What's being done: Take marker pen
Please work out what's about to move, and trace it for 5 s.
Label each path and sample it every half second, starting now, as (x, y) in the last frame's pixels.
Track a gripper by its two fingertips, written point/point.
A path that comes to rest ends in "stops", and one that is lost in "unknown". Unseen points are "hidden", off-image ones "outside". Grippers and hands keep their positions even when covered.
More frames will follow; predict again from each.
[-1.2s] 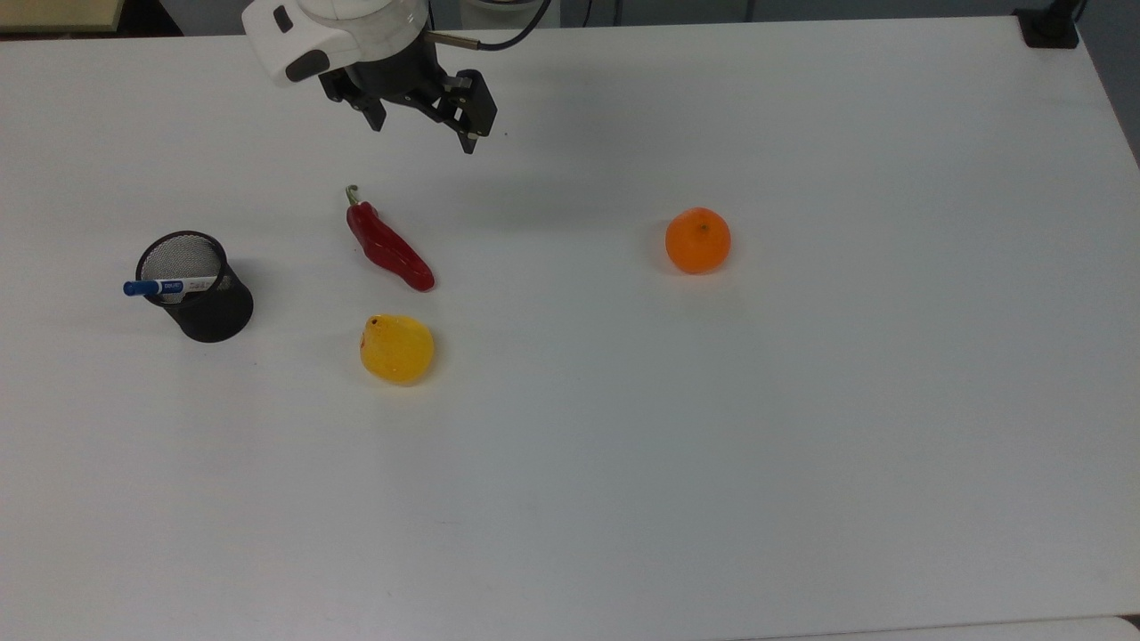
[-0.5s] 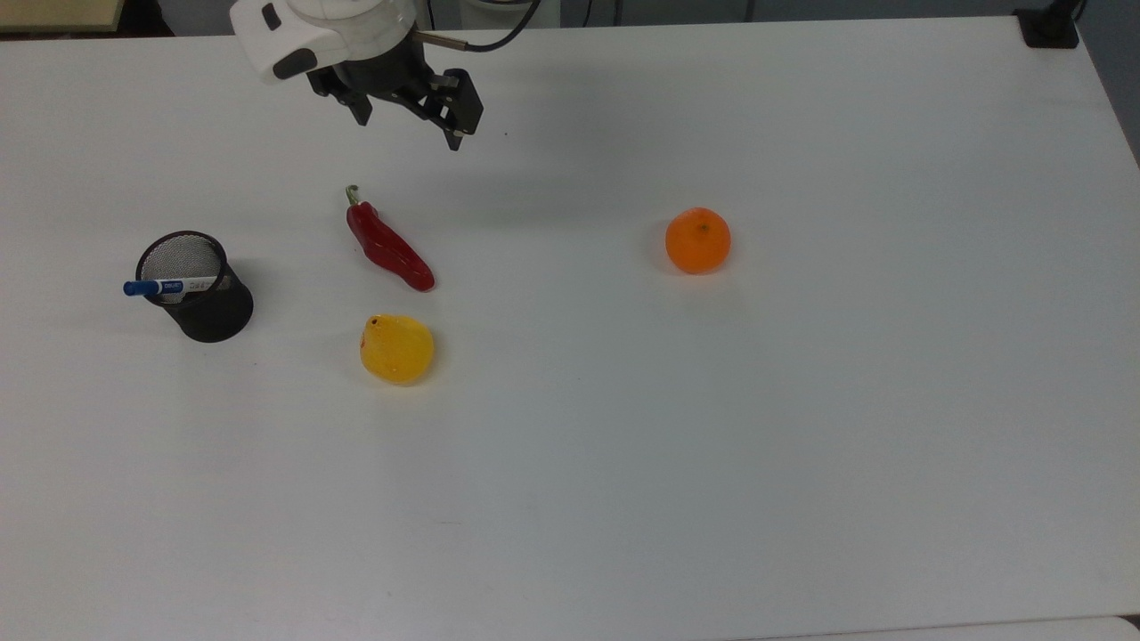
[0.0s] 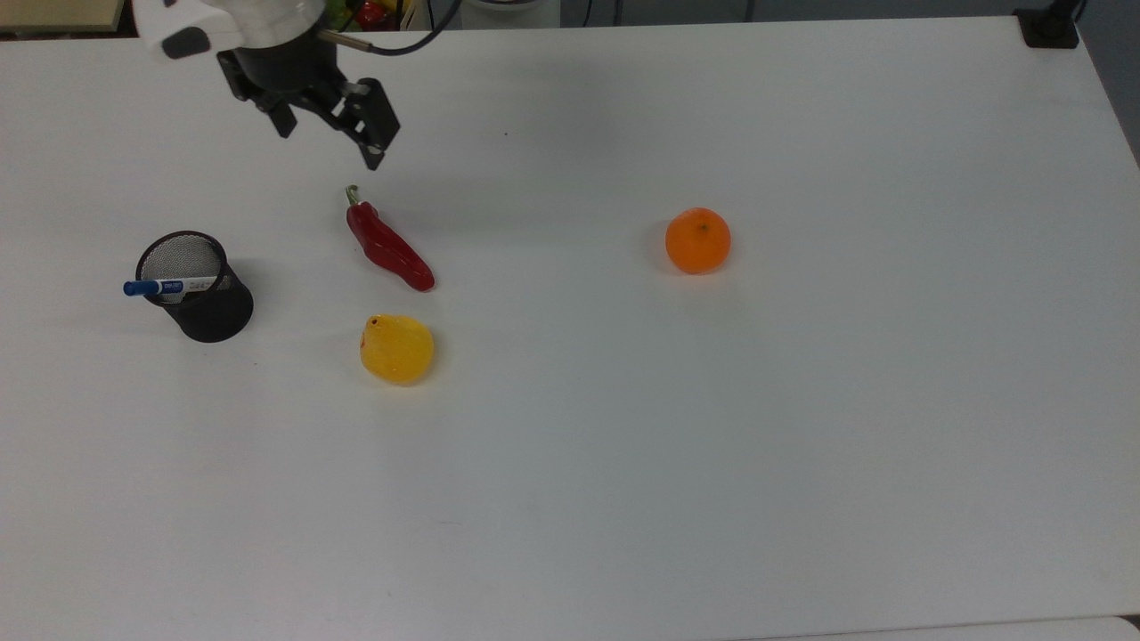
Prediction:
blue and white marker pen: (180, 285) (180, 285) (180, 285) (180, 285) (180, 284) (180, 281) (176, 278) (140, 269) (155, 229) (215, 194) (356, 199)
gripper: (291, 133)/(370, 162) (154, 156)/(223, 194) (76, 187)/(134, 230) (105, 225)/(159, 267) (110, 258)/(149, 290) (107, 273)/(129, 294) (113, 280)/(123, 289) (74, 272)/(84, 281) outside (156, 202)/(169, 210) (308, 216)/(323, 222)

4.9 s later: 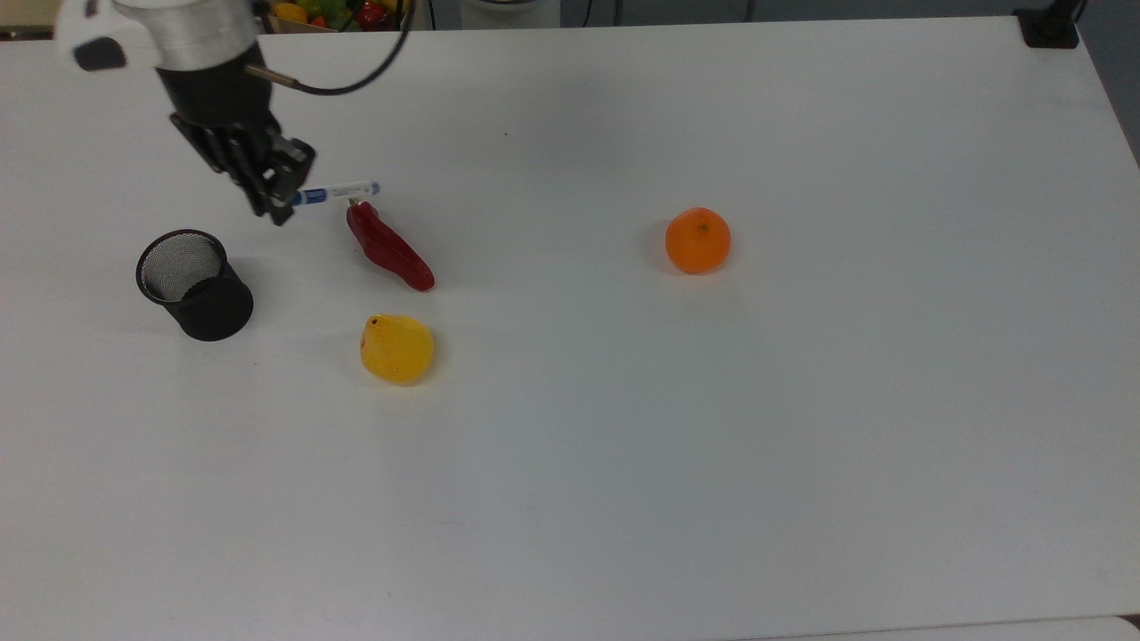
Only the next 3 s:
blue and white marker pen: (326, 194) (454, 215) hidden hidden (517, 231) stops
gripper: (271, 211)/(286, 218) (417, 241)/(432, 245) (488, 266)/(502, 269) (491, 266)/(532, 273) (463, 261)/(539, 275) (394, 228)/(475, 249) (373, 156)/(458, 176)

